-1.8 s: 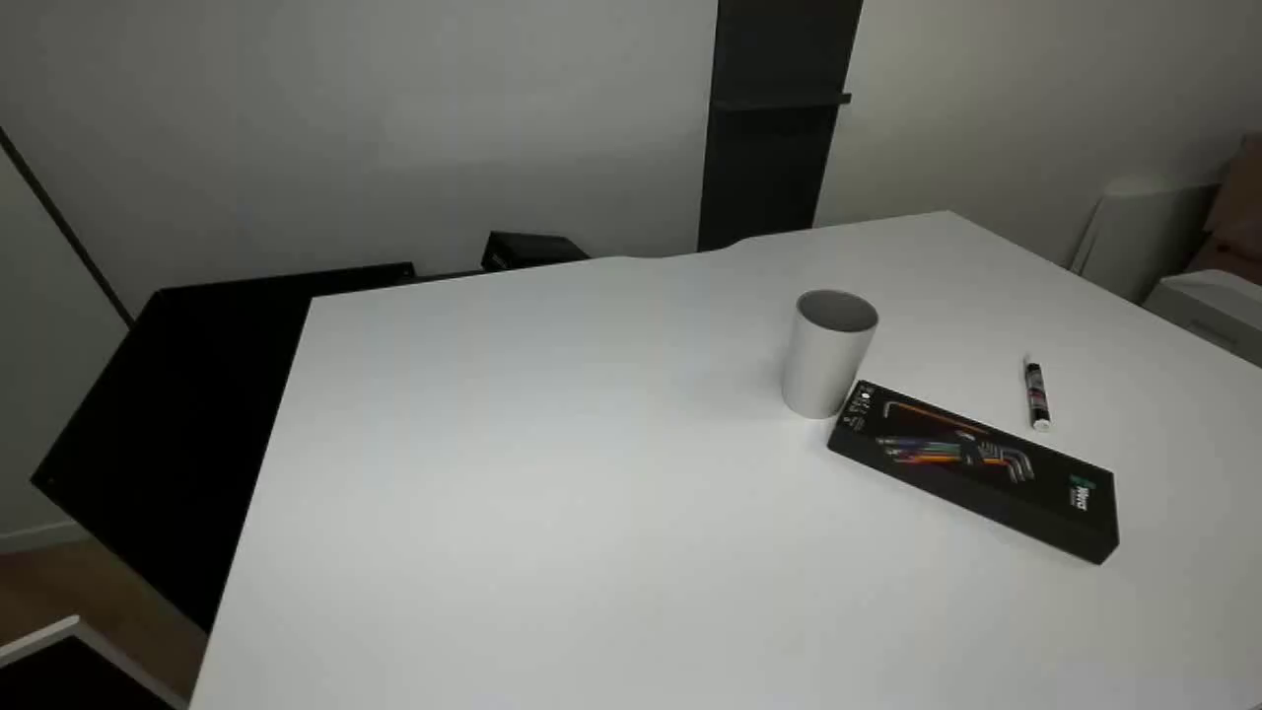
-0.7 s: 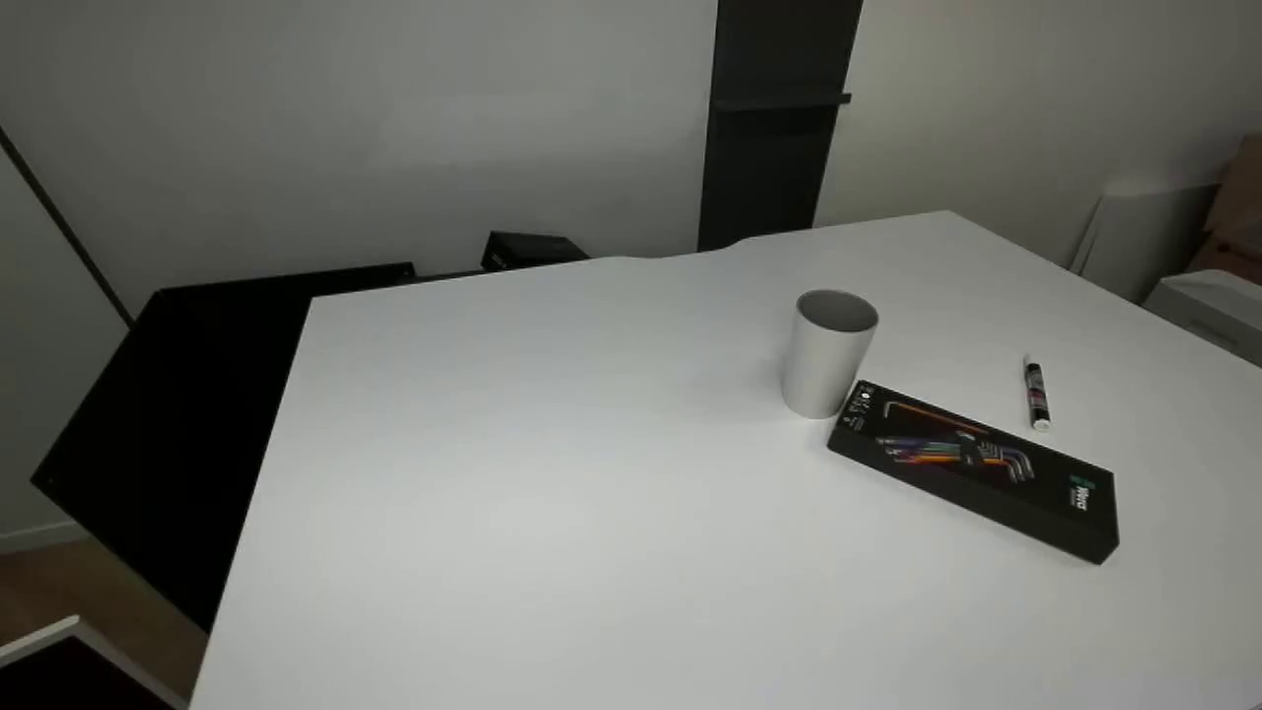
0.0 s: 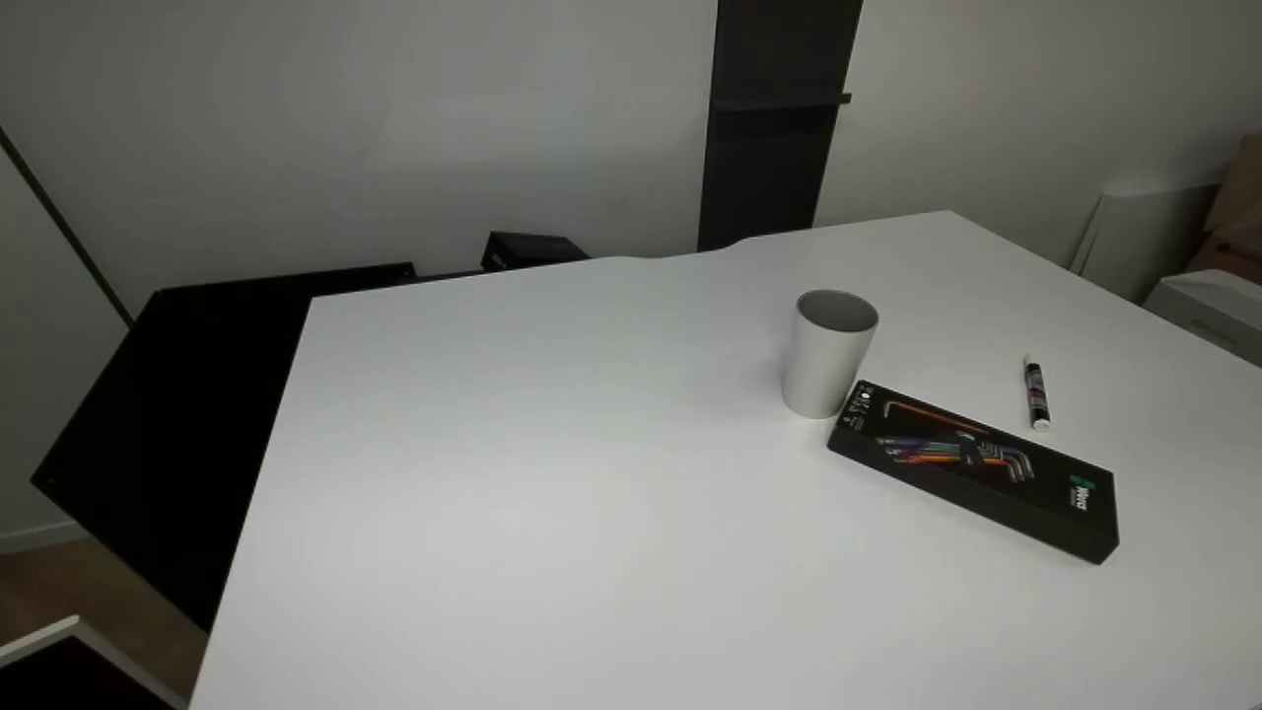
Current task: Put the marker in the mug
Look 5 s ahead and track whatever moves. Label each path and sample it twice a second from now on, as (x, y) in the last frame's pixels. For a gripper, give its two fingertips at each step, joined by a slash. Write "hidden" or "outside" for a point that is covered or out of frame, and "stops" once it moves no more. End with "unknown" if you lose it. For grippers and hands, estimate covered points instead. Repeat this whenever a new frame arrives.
gripper: outside outside outside/(1250, 95) (1226, 187)/(1116, 174) (1129, 259)/(1036, 235) (1122, 325)/(1030, 297) (1136, 344)/(1041, 317) (1139, 368)/(1045, 343) (1129, 391)/(1038, 366) (1116, 403)/(1027, 377) (1103, 413)/(1016, 386)

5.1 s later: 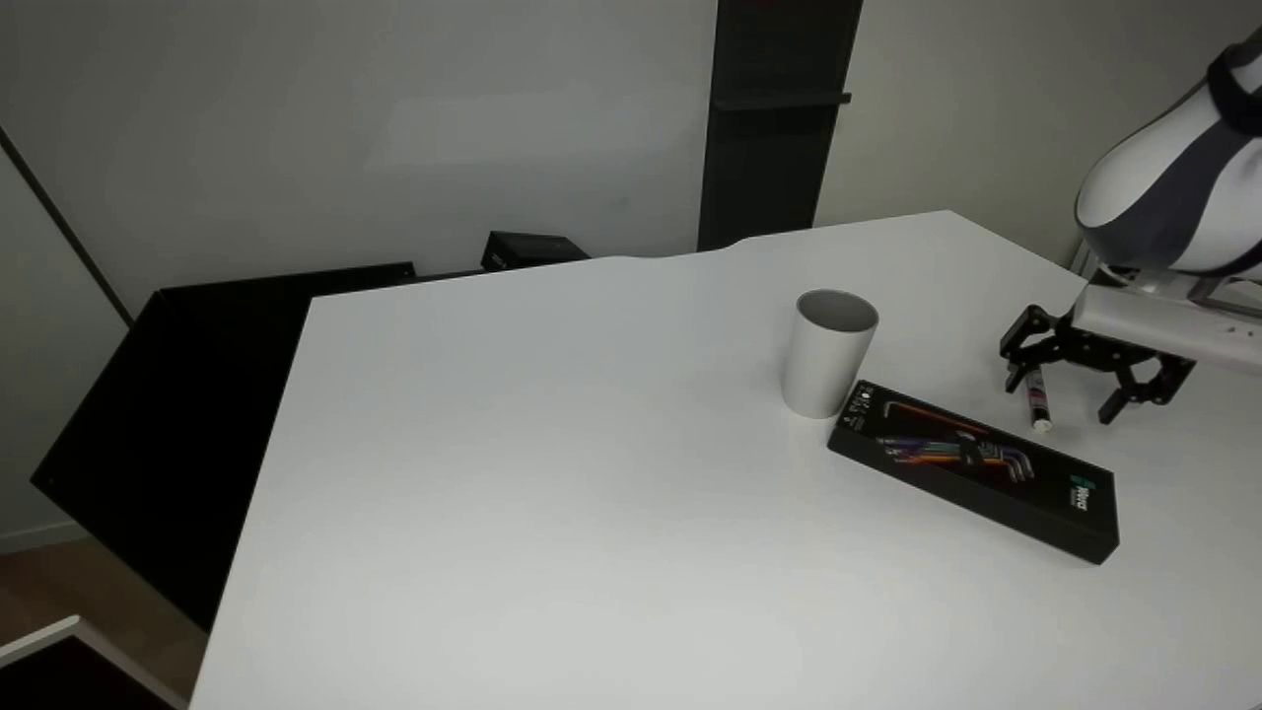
black and white marker: (1035, 391) (1035, 391) (1035, 391) (1057, 377) (1061, 331) (1038, 247) (1034, 183) (1019, 185) (964, 174) (953, 161) (959, 160)
gripper: (1102, 415)/(1015, 388) (1096, 425)/(1012, 399) (1072, 421)/(1026, 407) (1088, 416)/(1061, 409) (1084, 360)/(1056, 352) (1055, 260)/(1029, 251) (1042, 169)/(1016, 159) (1026, 171)/(999, 163) (976, 154)/(950, 145) (971, 137)/(943, 127) (983, 135)/(954, 125)

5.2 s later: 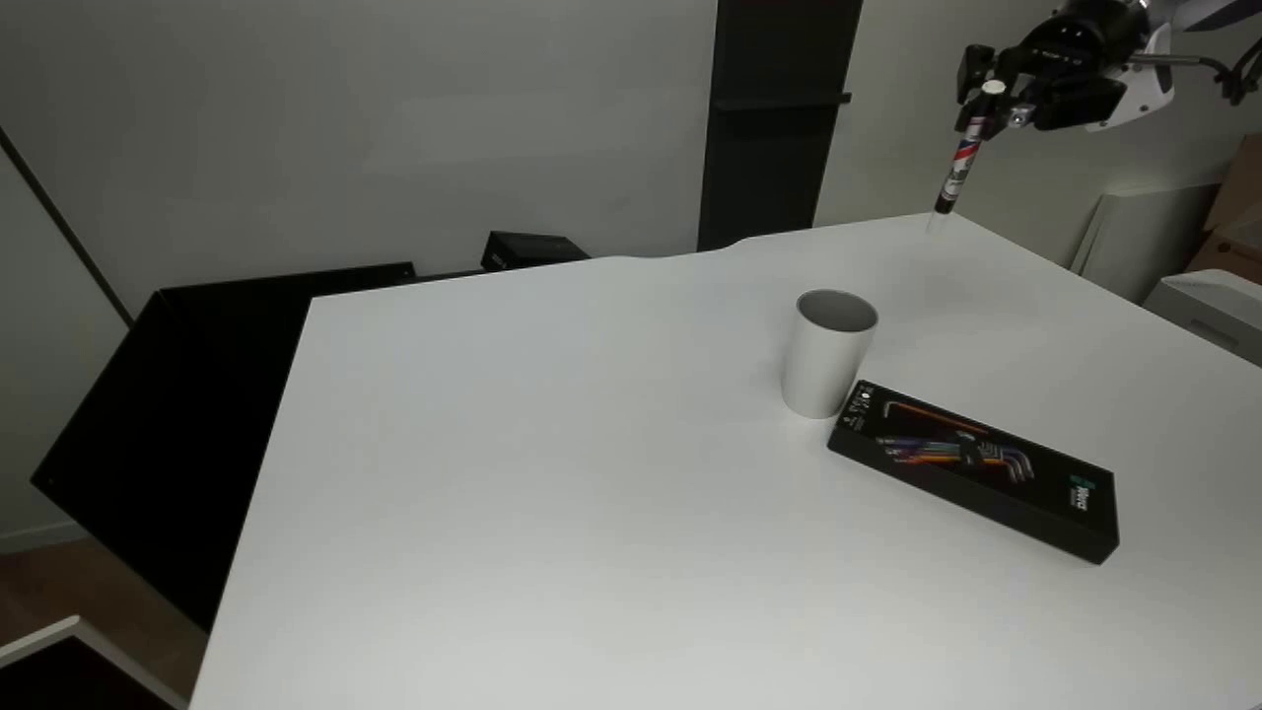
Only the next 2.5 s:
black and white marker: (962, 160) (943, 193) (861, 256) (814, 285) (815, 317) (814, 359)
gripper: (988, 135)/(958, 125) (999, 151)/(968, 141) (855, 257)/(829, 246) (837, 275)/(805, 260) (887, 263)/(817, 233) (961, 241)/(872, 208)

